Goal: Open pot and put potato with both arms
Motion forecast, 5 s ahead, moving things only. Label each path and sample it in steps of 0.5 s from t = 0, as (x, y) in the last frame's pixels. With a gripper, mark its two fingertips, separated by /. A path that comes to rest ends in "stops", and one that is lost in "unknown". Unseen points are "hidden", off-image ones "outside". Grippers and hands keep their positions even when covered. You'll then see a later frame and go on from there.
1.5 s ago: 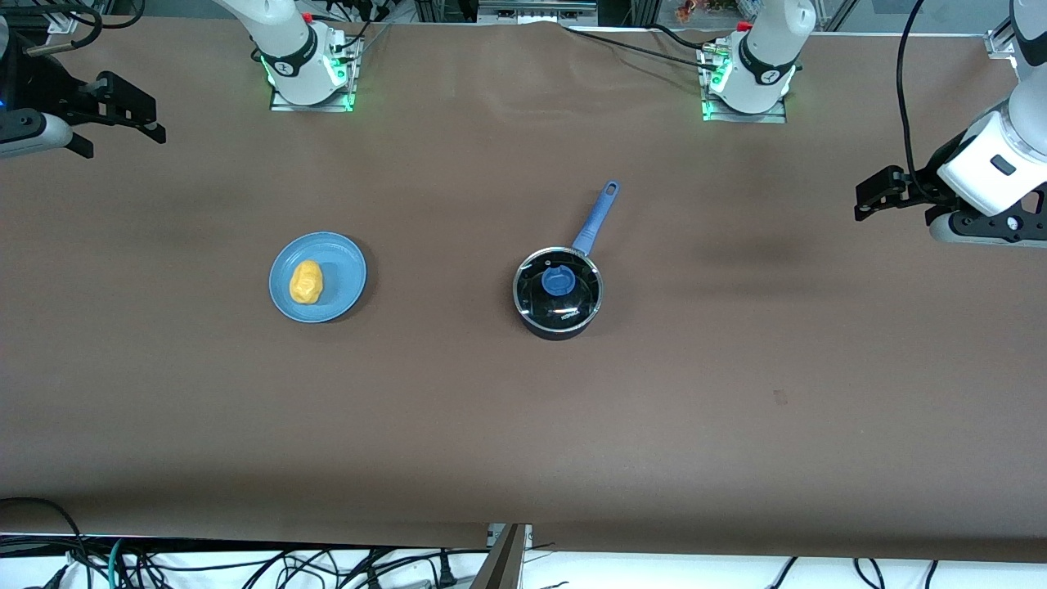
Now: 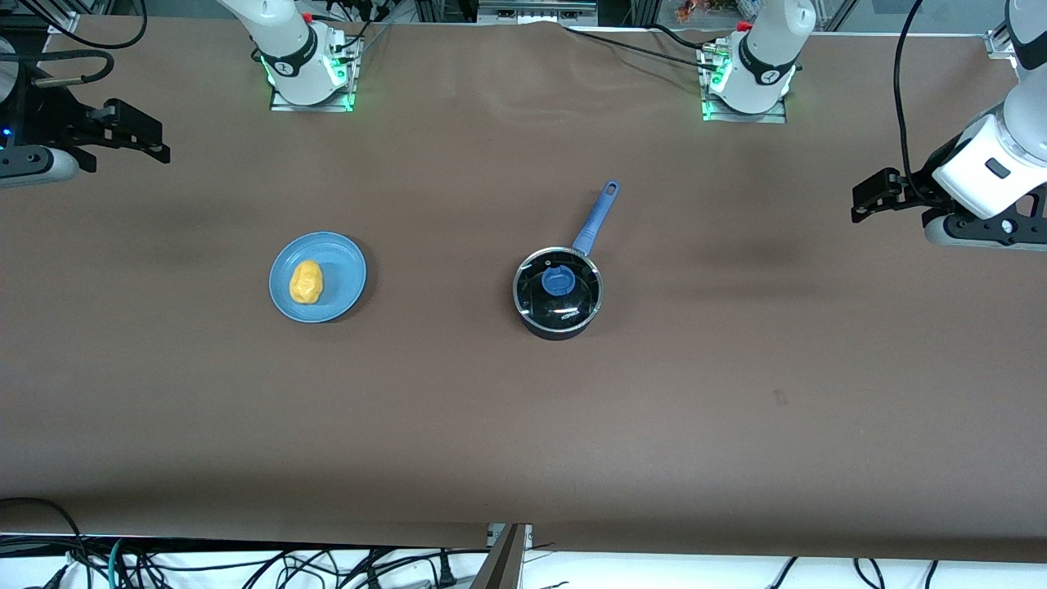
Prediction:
robot's left gripper: (855, 216)/(920, 220) (855, 216)/(920, 220) (835, 198)/(898, 204) (739, 193)/(794, 208) (634, 252)/(686, 256) (555, 279)/(605, 272) (531, 290)/(578, 286) (530, 286)/(576, 283) (537, 283)/(583, 281) stops
robot's right gripper: (99, 165)/(166, 157) (93, 172)/(161, 164) (78, 174)/(150, 168) (82, 178)/(154, 172) (95, 190)/(165, 183) (102, 192)/(171, 185) (142, 221)/(205, 213) (192, 255)/(246, 248) (245, 284)/(291, 280) (284, 282)/(327, 280) (292, 287)/(333, 285)

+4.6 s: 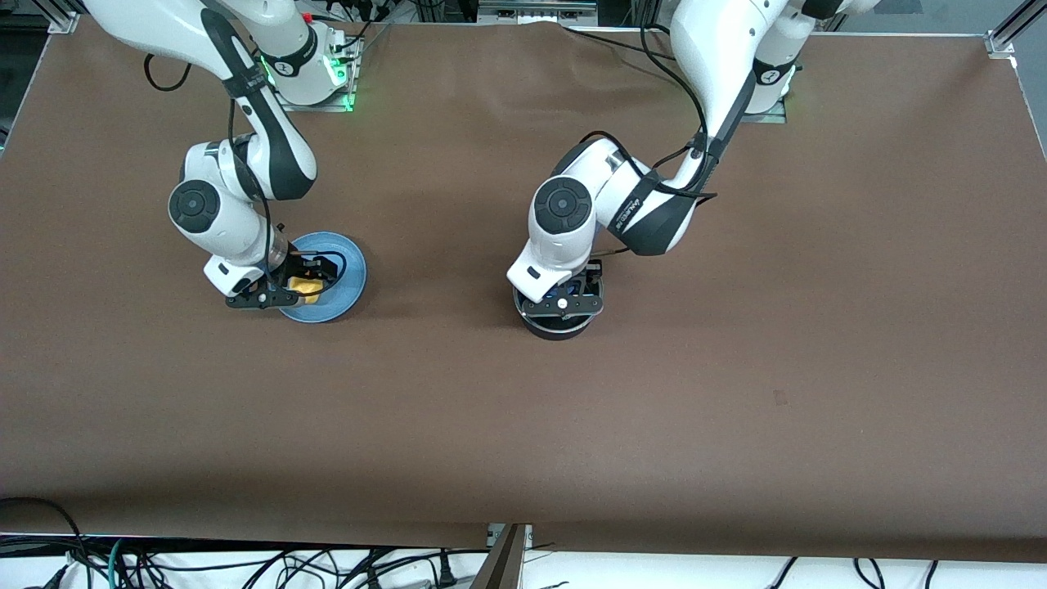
yellow potato: (306, 281) (311, 283) (311, 283) (365, 278) (487, 284) (539, 293) (548, 295) (557, 298) stops
glass lid with blue knob: (558, 288) (570, 285) (666, 292) (764, 293) (818, 314) (797, 324) stops
robot's left gripper: (542, 284)/(574, 283) (552, 275)/(586, 273) (655, 288)/(693, 285) (757, 291)/(796, 293) (818, 309)/(854, 315) (790, 317)/(821, 324) (782, 314)/(822, 324) (786, 302)/(835, 316) (812, 263)/(870, 280) (854, 214)/(918, 228) (866, 207)/(931, 217)
robot's right gripper: (286, 283)/(328, 281) (294, 286)/(334, 285) (301, 286)/(331, 285) (350, 277)/(384, 280) (479, 273)/(511, 283) (527, 283)/(559, 293) (538, 290)/(569, 298) (542, 289)/(575, 296) (537, 287)/(579, 297) (485, 275)/(534, 289) (336, 264)/(392, 275)

